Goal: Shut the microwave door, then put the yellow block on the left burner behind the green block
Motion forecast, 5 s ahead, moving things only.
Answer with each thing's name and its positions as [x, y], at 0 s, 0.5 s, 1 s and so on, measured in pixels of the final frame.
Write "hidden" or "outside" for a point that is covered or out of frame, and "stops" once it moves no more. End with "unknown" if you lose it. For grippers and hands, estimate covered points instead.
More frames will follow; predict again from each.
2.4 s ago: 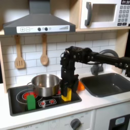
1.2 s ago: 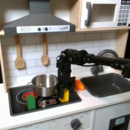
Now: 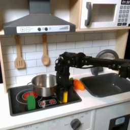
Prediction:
yellow block: [63, 96] [64, 94] [64, 90] [64, 83] [60, 80] [56, 80] [49, 82] [39, 84] [34, 88] [33, 92] [31, 93]
gripper: [64, 97] [64, 97] [66, 92] [65, 86] [62, 80] [57, 80] [53, 82] [43, 82] [35, 86] [35, 91] [33, 92]

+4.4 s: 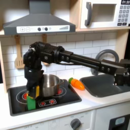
yellow block: [33, 92] [31, 93] [31, 91] [30, 91] [30, 92] [29, 92] [29, 92] [29, 92] [29, 92] [30, 92] [30, 92]
gripper: [35, 90] [34, 92] [32, 90] [31, 90] [31, 90] [31, 92] [31, 92] [31, 92] [31, 92] [33, 92] [33, 92]

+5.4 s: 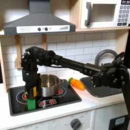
yellow block: [30, 92] [30, 92] [28, 93] [26, 94] [24, 94] stops
gripper: [33, 92] [32, 90] [31, 84] [33, 83] [34, 83] [41, 82] [48, 82] [57, 83] [65, 83] [74, 84] [86, 87]

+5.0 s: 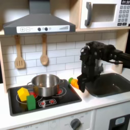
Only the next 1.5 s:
gripper: [86, 87] [93, 91] [96, 94] [96, 94]

